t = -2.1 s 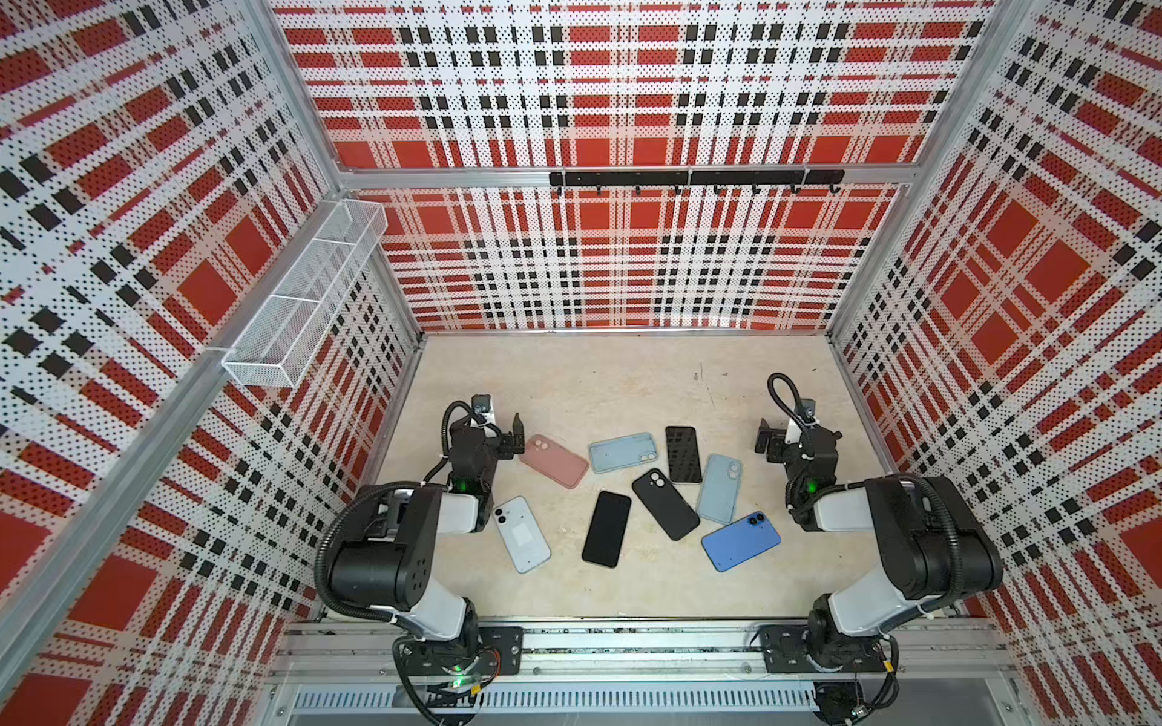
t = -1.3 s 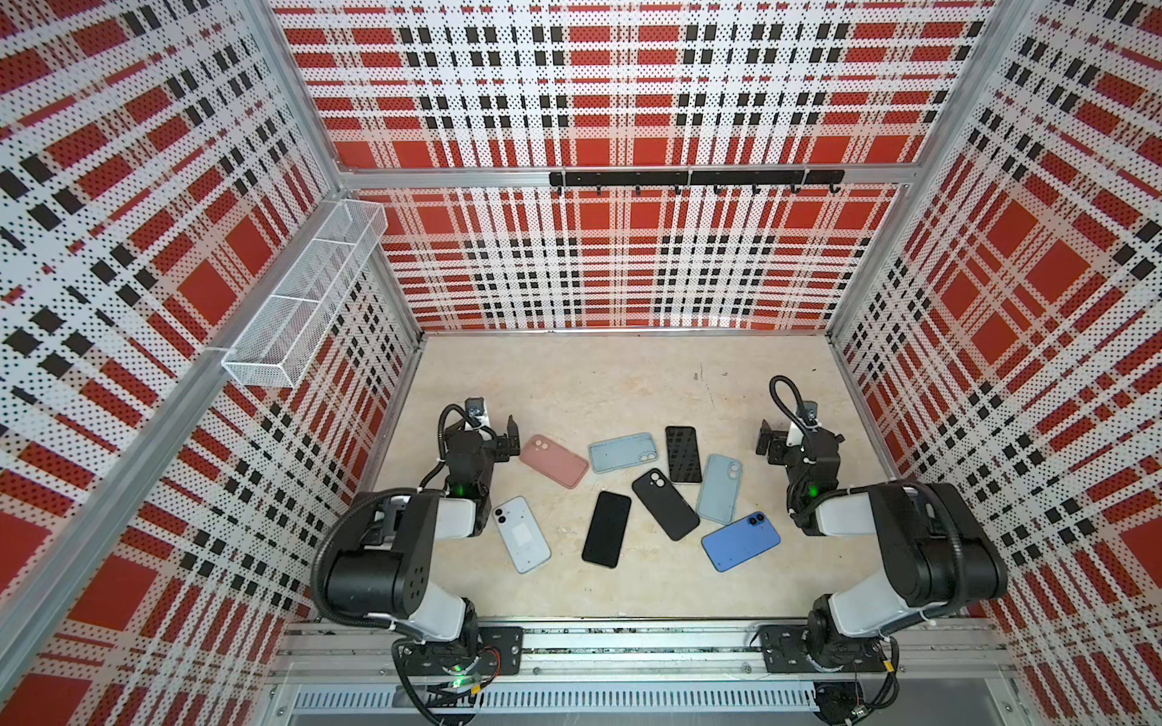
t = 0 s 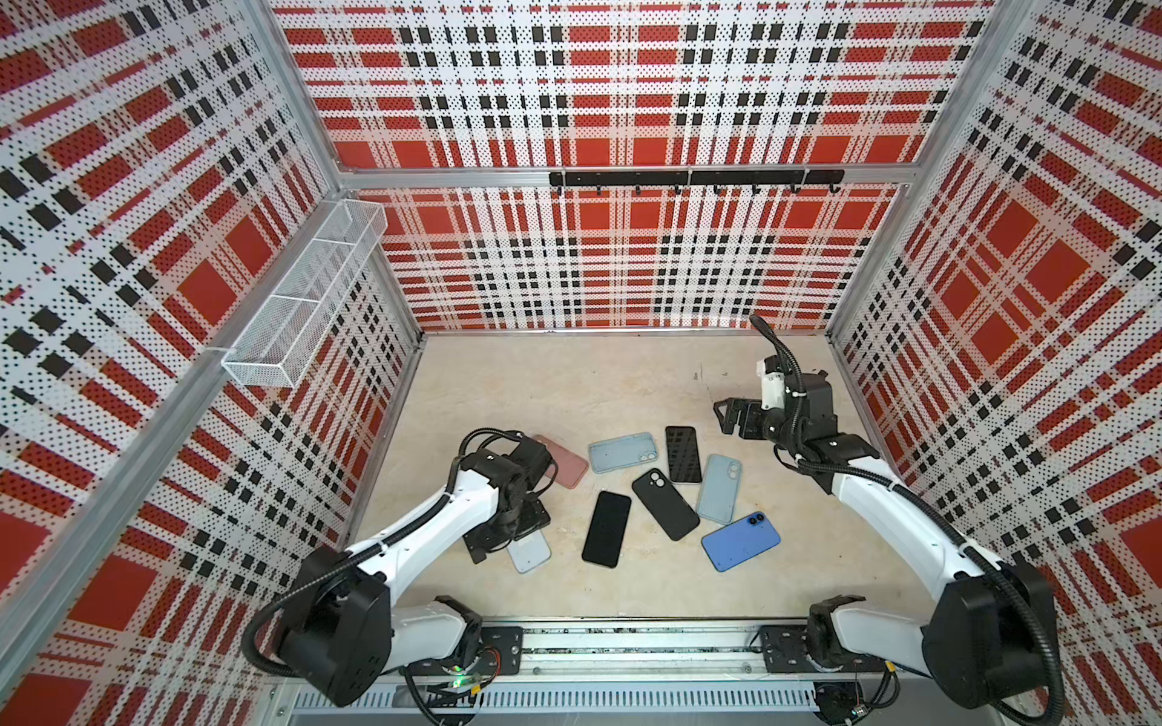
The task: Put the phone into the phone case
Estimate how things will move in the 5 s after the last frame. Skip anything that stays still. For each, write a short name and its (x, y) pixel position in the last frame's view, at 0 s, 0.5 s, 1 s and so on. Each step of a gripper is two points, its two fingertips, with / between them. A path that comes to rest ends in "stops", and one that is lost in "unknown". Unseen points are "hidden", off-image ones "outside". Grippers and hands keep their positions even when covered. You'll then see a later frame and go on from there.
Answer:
white phone with black screen: (523, 534) (523, 534) (524, 533) (527, 532) (548, 520) (570, 509) (591, 501) (598, 498) (604, 495) (623, 474) (643, 449)
robot's left gripper: (484, 552)/(530, 529) (503, 554)/(547, 533) (515, 556)/(548, 539) (511, 550)/(543, 541) (517, 531)/(550, 529) (541, 508)/(573, 512) (565, 492)/(596, 501) (575, 490)/(606, 501) (577, 487)/(609, 498) (579, 449)/(623, 463) (611, 443)/(642, 460)
robot's right gripper: (716, 406)/(755, 408) (705, 406)/(742, 407) (703, 400)/(740, 401) (694, 402)/(729, 403) (645, 412)/(671, 413) (607, 441)/(622, 440) (600, 453)/(611, 452) (599, 455)/(602, 455) (601, 455)/(602, 455) (649, 398)/(650, 398) (655, 420)/(656, 418)

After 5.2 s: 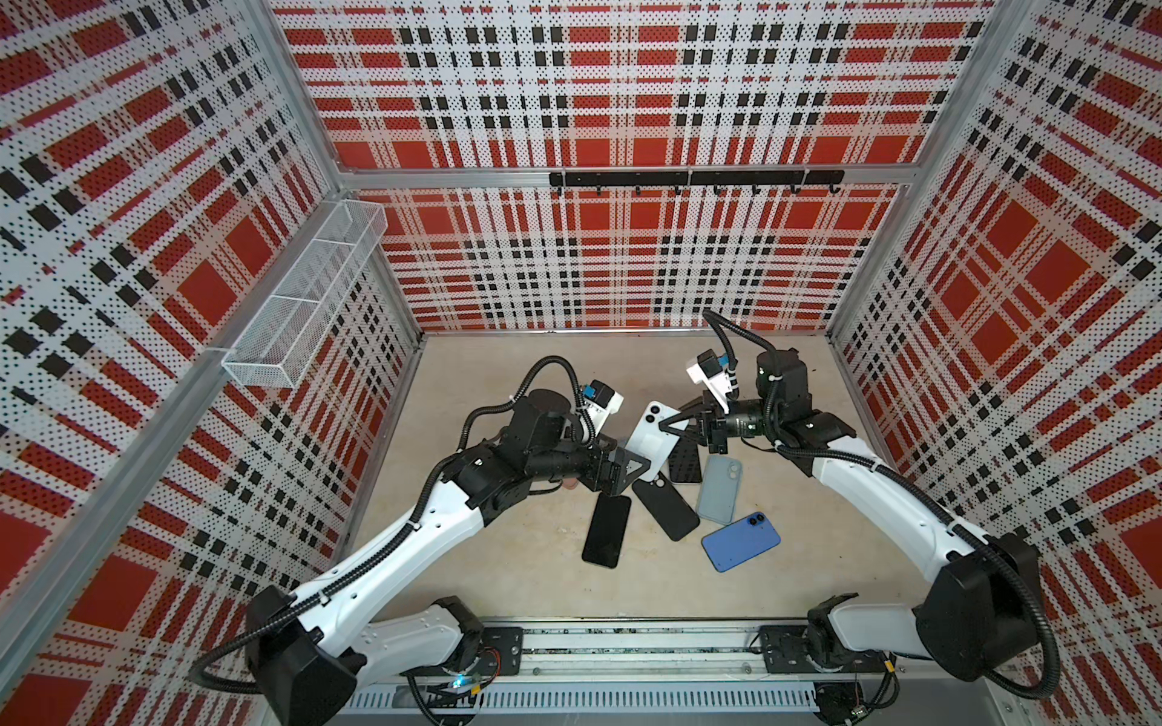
white phone with black screen: (650, 441) (653, 450) (655, 457) (654, 454) (642, 436) (641, 422) (646, 417) (651, 416) (657, 417) (657, 417) (690, 384)
robot's left gripper: (618, 445)/(648, 466) (640, 450)/(660, 473) (643, 455)/(654, 468) (647, 455)/(651, 460) (638, 442)/(641, 445) (632, 427)/(634, 431) (641, 424)/(642, 427) (655, 425)/(656, 427) (657, 424)/(658, 426) (657, 423)/(657, 425) (644, 408)/(658, 430)
robot's right gripper: (660, 426)/(660, 424) (664, 442)/(663, 439) (664, 442)/(664, 439) (664, 438)/(663, 436) (679, 415)/(687, 387) (745, 351)/(785, 342) (722, 399)/(742, 414) (699, 410)/(708, 427) (689, 405)/(693, 412) (682, 407)/(682, 408) (695, 388)/(696, 389)

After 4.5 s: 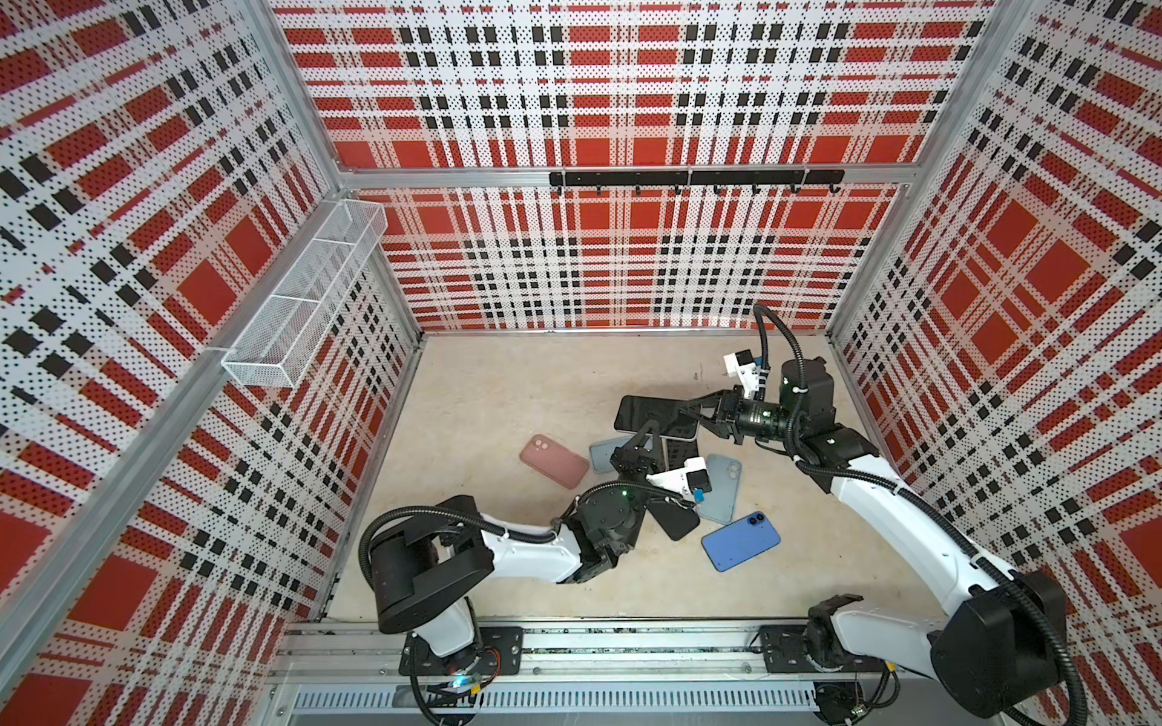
white phone with black screen: (657, 417) (690, 384) (706, 372) (687, 401) (665, 420) (657, 432) (657, 441) (657, 440) (653, 437) (641, 440) (632, 444)
pink phone case: (554, 461) (554, 461) (554, 461) (554, 461) (554, 461) (554, 461) (555, 463) (547, 470) (527, 477) (517, 479) (517, 479)
robot's left gripper: (657, 423)/(657, 425) (644, 408)/(658, 430) (591, 398)/(626, 423) (519, 409)/(566, 410) (550, 464)/(583, 453) (562, 452)/(587, 440) (572, 448)/(596, 431) (572, 452)/(593, 433) (538, 484)/(570, 458) (557, 466)/(589, 440) (573, 473)/(600, 442)
robot's right gripper: (682, 407)/(682, 408) (695, 389)/(695, 389) (739, 353)/(740, 354) (697, 396)/(699, 396) (680, 403)/(681, 403) (671, 415)/(673, 415) (672, 432)/(673, 432) (671, 428)/(673, 428) (668, 423)/(669, 424) (652, 419)/(653, 419) (645, 426)/(646, 427)

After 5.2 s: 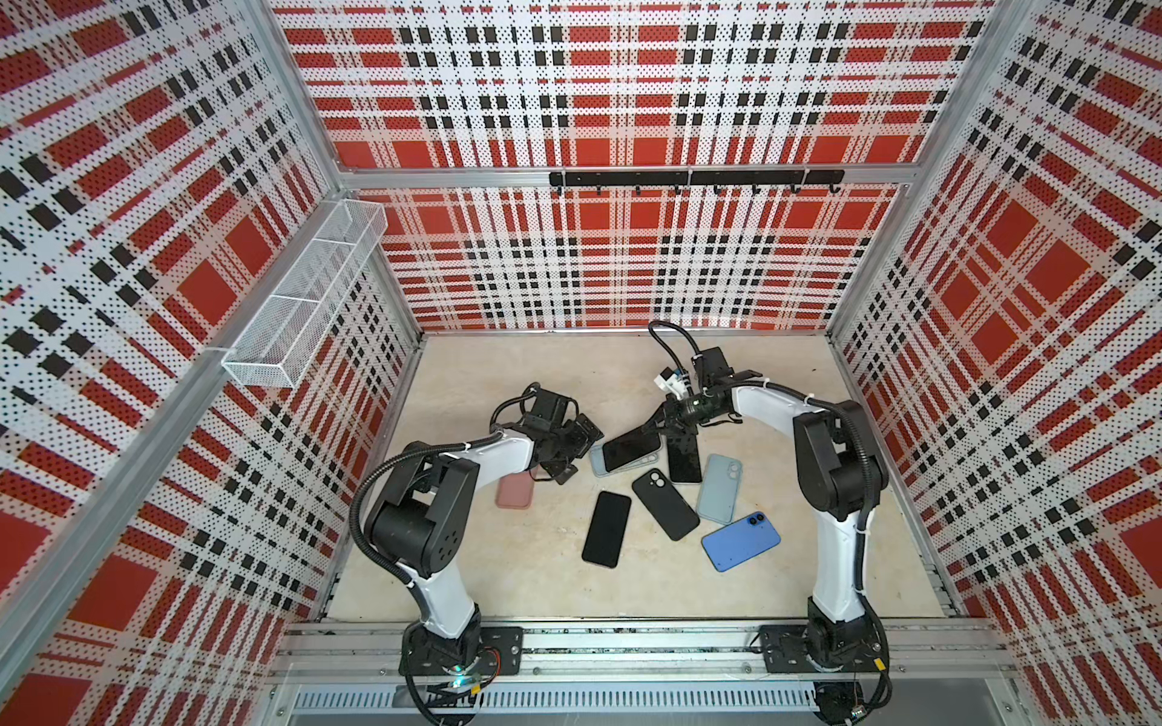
white phone with black screen: (630, 446) (626, 450) (619, 452) (610, 454) stops
light blue phone case: (625, 456) (625, 456) (621, 458) (614, 459) (601, 461) stops
robot's left gripper: (577, 468)/(603, 437) (583, 462)/(606, 431) (586, 458)/(609, 427) (576, 455)/(597, 423) (563, 458)/(584, 426) (560, 460)/(582, 429) (551, 464)/(578, 433) (553, 476)/(582, 447) (566, 478)/(595, 451) stops
robot's right gripper: (643, 429)/(645, 430) (641, 432)/(642, 433) (634, 437)/(635, 438) (626, 440)/(627, 441) (612, 442)/(614, 443) (613, 442)/(623, 445) (624, 419)/(639, 419) (634, 437)/(639, 437) stops

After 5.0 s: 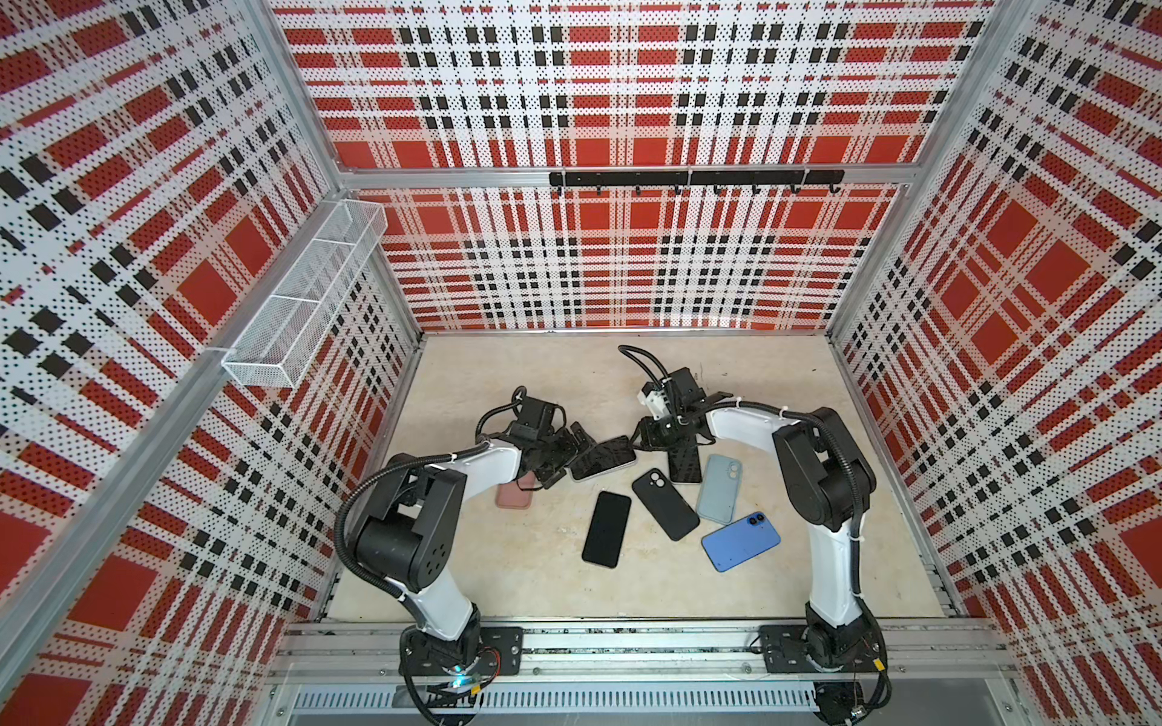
white phone with black screen: (603, 457) (602, 455) (601, 452) (602, 447) (603, 442) (610, 426) (619, 413) (624, 415) (630, 412) (634, 412) (639, 414)
light blue phone case: (603, 459) (602, 457) (601, 454) (602, 449) (603, 443) (610, 427) (619, 413) (624, 415) (630, 412) (634, 412) (639, 414)
robot's left gripper: (566, 470)/(595, 445) (568, 468)/(596, 443) (570, 465)/(598, 440) (571, 463)/(599, 439) (571, 462)/(598, 438) (555, 435)/(583, 411) (576, 421)/(595, 410) (606, 413)/(614, 411) (618, 407)/(619, 407) (623, 408)/(624, 408) (627, 410)/(628, 409)
robot's right gripper: (630, 445)/(641, 445) (621, 450)/(631, 451) (617, 450)/(623, 452) (619, 437)/(622, 439) (622, 438)/(624, 439) (638, 419)/(640, 420) (646, 405)/(647, 406) (650, 407)/(650, 408) (653, 398)/(653, 399) (652, 380)/(650, 382) (652, 377)/(652, 378)

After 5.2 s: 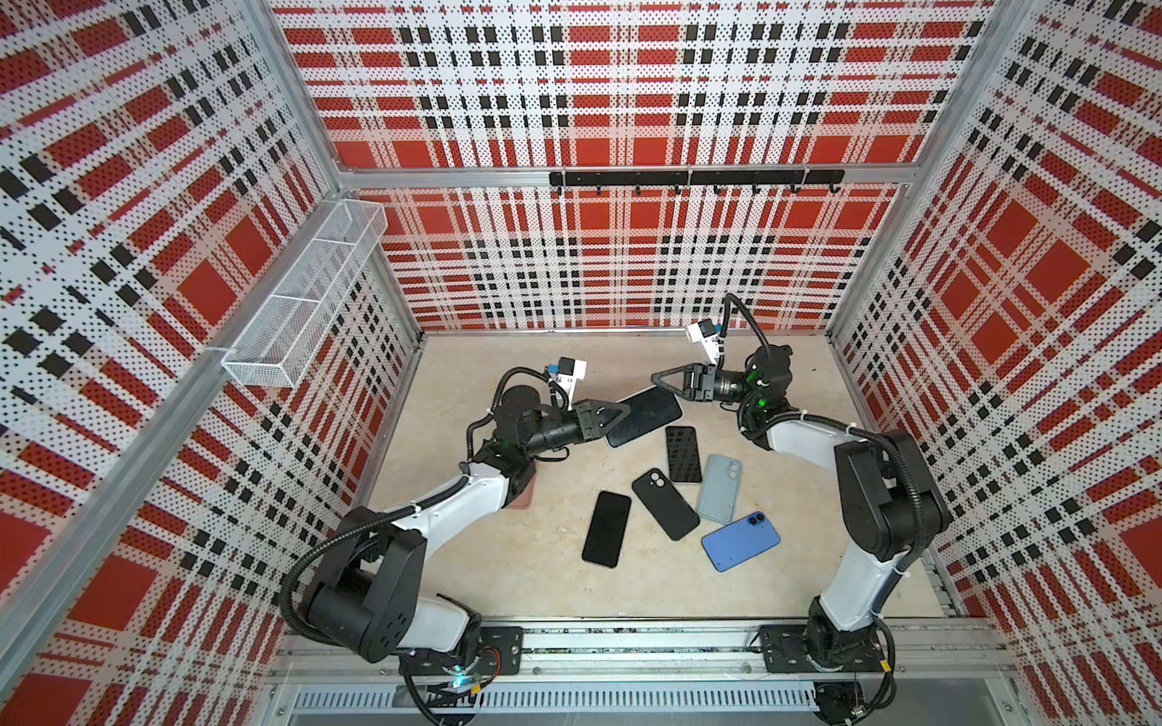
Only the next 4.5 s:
white phone with black screen: (641, 416) (625, 415) (601, 414) (585, 420) stops
light blue phone case: (641, 416) (625, 415) (601, 414) (585, 420) stops
robot's left gripper: (627, 410)/(629, 409) (622, 410)/(624, 409) (592, 411)/(595, 409) (571, 422)/(574, 420) (575, 425)/(582, 417) (573, 430)/(587, 414) (563, 428)/(587, 406) (542, 384)/(588, 371) (494, 407)/(545, 404) (526, 428)/(571, 426)
robot's right gripper: (653, 378)/(652, 378) (675, 360)/(682, 356) (692, 397)/(703, 397) (691, 408)/(702, 409) (691, 411)/(703, 412) (692, 412)/(703, 413) (704, 412)/(718, 414) (717, 415)/(734, 415) (730, 429)/(757, 431) (709, 429)/(739, 429)

